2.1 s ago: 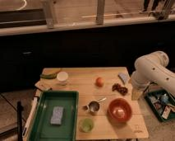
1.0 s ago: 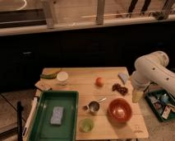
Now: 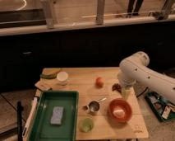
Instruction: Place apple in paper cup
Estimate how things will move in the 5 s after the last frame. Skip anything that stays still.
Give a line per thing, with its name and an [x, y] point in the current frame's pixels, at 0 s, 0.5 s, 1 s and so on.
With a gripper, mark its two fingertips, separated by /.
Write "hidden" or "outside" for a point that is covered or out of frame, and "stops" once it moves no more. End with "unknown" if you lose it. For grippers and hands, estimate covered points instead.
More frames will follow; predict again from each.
robot's right gripper: [124, 99]/[119, 81] [117, 97]/[112, 80] [113, 95]/[108, 78] [112, 93]/[107, 77] [111, 91]/[106, 76] [110, 90]/[104, 75] [109, 89]/[103, 75] [109, 89]/[101, 75] [109, 88]/[100, 75] [109, 88]/[100, 75] [108, 88]/[99, 76]

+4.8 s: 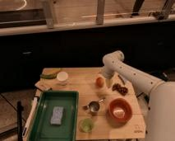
red apple: [100, 82] [100, 82] [100, 82] [100, 82] [100, 82] [100, 82] [100, 82] [100, 81] [100, 81] [97, 80] [94, 79]
robot's right gripper: [108, 88]/[99, 75] [108, 88]/[98, 76] [107, 89]/[96, 77] [106, 89]/[95, 78] [106, 90]/[94, 79] [105, 90]/[94, 80] [104, 90]/[95, 81] [103, 89]/[96, 82] [100, 86]/[96, 82] [96, 85]/[92, 81] [92, 84]/[88, 81]

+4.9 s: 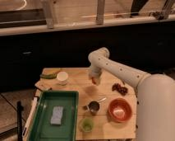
red apple: [95, 80] [90, 79] [84, 78] [80, 77] [74, 76] [69, 75] [66, 74] [64, 73] [63, 73] stops
robot's right gripper: [94, 84]/[90, 81] [89, 83]/[85, 80] [82, 82]/[79, 80] [78, 81]/[75, 80] [72, 79]/[70, 78] [68, 79]/[66, 78] [65, 78]/[63, 77] [62, 77]/[60, 77] [65, 78]/[59, 76] stops

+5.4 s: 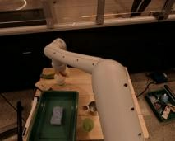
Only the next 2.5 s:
red apple: [63, 72] [63, 72] [63, 72] [62, 72] [60, 73] [56, 76]
robot's right gripper: [65, 78]/[58, 76] [65, 78]/[58, 76] [65, 78]/[58, 76] [68, 78]/[56, 75] stops

